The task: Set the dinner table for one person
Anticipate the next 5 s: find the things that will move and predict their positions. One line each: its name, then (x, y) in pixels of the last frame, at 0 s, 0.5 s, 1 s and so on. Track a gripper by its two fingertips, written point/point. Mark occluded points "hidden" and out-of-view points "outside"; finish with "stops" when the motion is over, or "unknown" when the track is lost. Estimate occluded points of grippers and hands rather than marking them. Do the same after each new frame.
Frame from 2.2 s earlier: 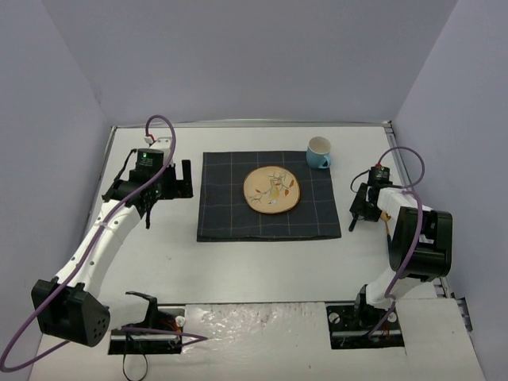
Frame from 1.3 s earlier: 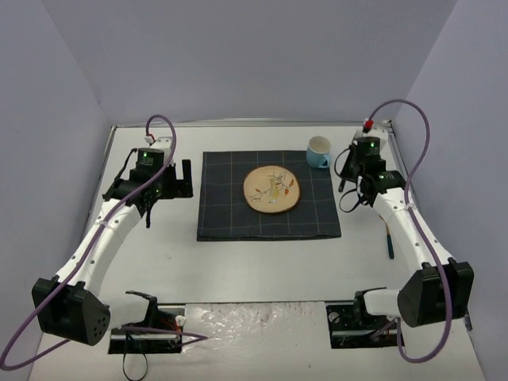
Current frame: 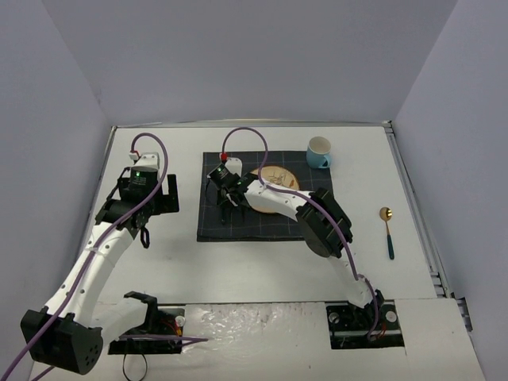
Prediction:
gold spoon with dark green handle: (388, 230) (388, 230) (388, 230) (388, 230) (388, 230) (388, 230) (386, 228) (370, 208) (360, 189) stops
robot's right gripper: (221, 205)/(224, 205) (219, 208)/(222, 208) (213, 206)/(223, 207) (289, 167)/(313, 174) (375, 202)/(396, 221) (377, 214)/(398, 232) (381, 217)/(389, 223) (367, 199)/(368, 199) (361, 182)/(362, 183) (352, 184)/(362, 186) (351, 193)/(360, 196)

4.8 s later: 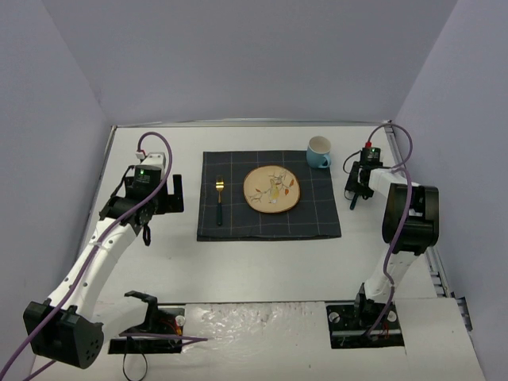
gold spoon with dark green handle: (360, 186) (360, 188) (360, 189) (328, 177) (312, 197) (317, 198) stops
robot's left gripper: (145, 204)/(177, 202) (145, 204)/(177, 202) (144, 204)/(176, 202) (141, 204)/(173, 201) (141, 204)/(173, 201) (141, 204)/(173, 201) (141, 204)/(173, 201) (140, 204)/(172, 201) (140, 204)/(172, 201) (140, 202)/(172, 199) (117, 192)/(153, 186)
robot's right gripper: (350, 191)/(360, 194) (355, 194)/(358, 195) (359, 192)/(362, 193) (319, 187)/(323, 187) (311, 209)/(314, 209) (319, 208)/(322, 208) (319, 200)/(322, 200) (317, 202)/(320, 202) (317, 201)/(320, 201) (315, 178)/(339, 179) (370, 159)/(406, 169)

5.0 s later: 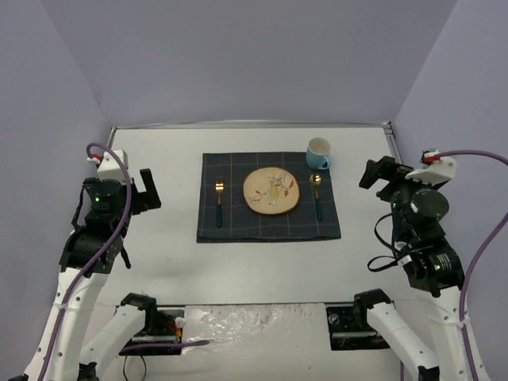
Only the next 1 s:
robot's left gripper: (117, 192)/(153, 186) (109, 210)/(145, 203) (105, 207)/(140, 198)
robot's right gripper: (370, 159)/(406, 169) (382, 195)/(418, 207) (385, 197)/(421, 209)

